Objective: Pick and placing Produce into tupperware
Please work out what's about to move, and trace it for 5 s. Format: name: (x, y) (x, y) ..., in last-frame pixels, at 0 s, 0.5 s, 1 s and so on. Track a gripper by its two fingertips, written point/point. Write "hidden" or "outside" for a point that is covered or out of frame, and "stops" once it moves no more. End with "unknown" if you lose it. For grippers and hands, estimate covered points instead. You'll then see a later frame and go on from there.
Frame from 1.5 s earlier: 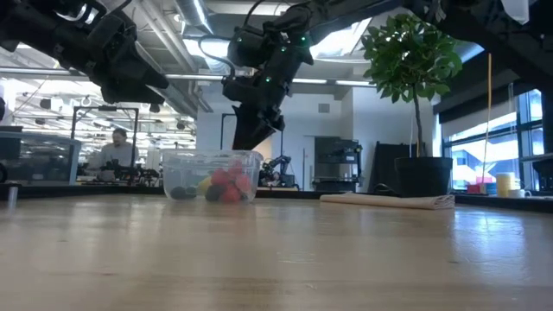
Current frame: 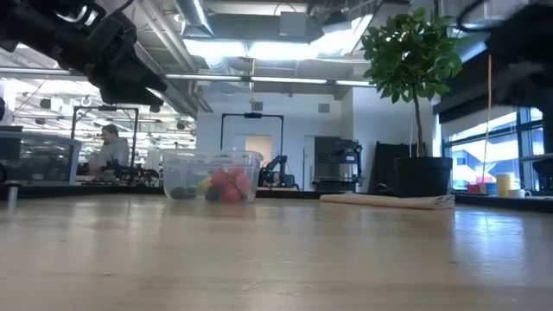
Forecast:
red strawberry: hidden hidden hidden hidden hidden hidden (245, 86) (240, 146) (223, 175) stops
robot's left gripper: (164, 104)/(167, 90) (161, 109)/(164, 95) (161, 109)/(164, 95) (161, 109)/(164, 95) (161, 109)/(164, 95) (161, 109)/(164, 96) (161, 109)/(164, 96) (161, 109)/(164, 96) (160, 109)/(165, 96) (160, 108)/(166, 97) (176, 69)/(181, 60)
robot's right gripper: outside outside outside outside outside/(547, 99) outside (236, 81)/(240, 85) (230, 141)/(235, 143) (224, 135)/(233, 140) (243, 109)/(255, 118) (279, 9)/(284, 28)

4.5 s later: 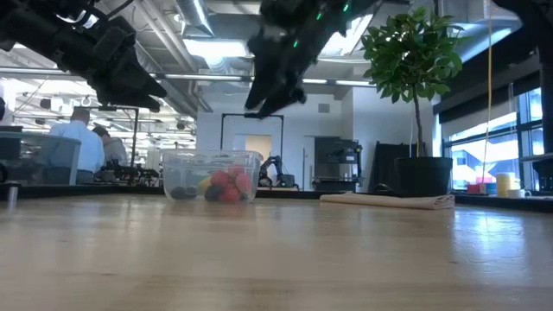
robot's left gripper: (160, 108)/(166, 97) (176, 69)/(181, 60) (178, 57)/(184, 46) (171, 70)/(177, 59) (158, 67)/(163, 55) (153, 86)/(158, 74) (152, 87)/(158, 78) stops
robot's right gripper: (243, 109)/(255, 118) (279, 9)/(284, 28) outside/(372, 12) (433, 25)/(425, 41) (451, 25)/(441, 43) (446, 32)/(437, 50) (436, 44)/(427, 63) (435, 50)/(427, 66) stops

